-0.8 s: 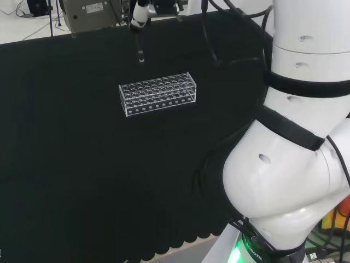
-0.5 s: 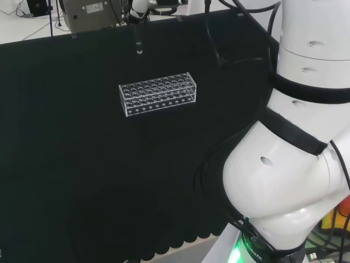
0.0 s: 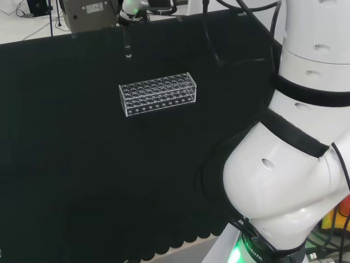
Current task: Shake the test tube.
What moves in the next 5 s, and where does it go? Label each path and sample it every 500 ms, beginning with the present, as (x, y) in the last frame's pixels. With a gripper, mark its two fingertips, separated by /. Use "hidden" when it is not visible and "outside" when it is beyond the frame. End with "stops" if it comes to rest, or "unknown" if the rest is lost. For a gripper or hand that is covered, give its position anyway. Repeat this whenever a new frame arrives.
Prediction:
clear glass test tube: (127, 40) (121, 43) (127, 44) (166, 40) (149, 43) (132, 46) (111, 49) (115, 49) (154, 43) (188, 31) (172, 38)
robot gripper: (123, 26)/(128, 22) (117, 28)/(122, 25) (122, 30)/(127, 26) (160, 26)/(165, 23) (144, 29)/(149, 26) (127, 32)/(133, 28) (107, 34)/(112, 31) (111, 35)/(116, 31) (149, 28)/(154, 25) (182, 18)/(187, 15) (167, 24)/(172, 20)

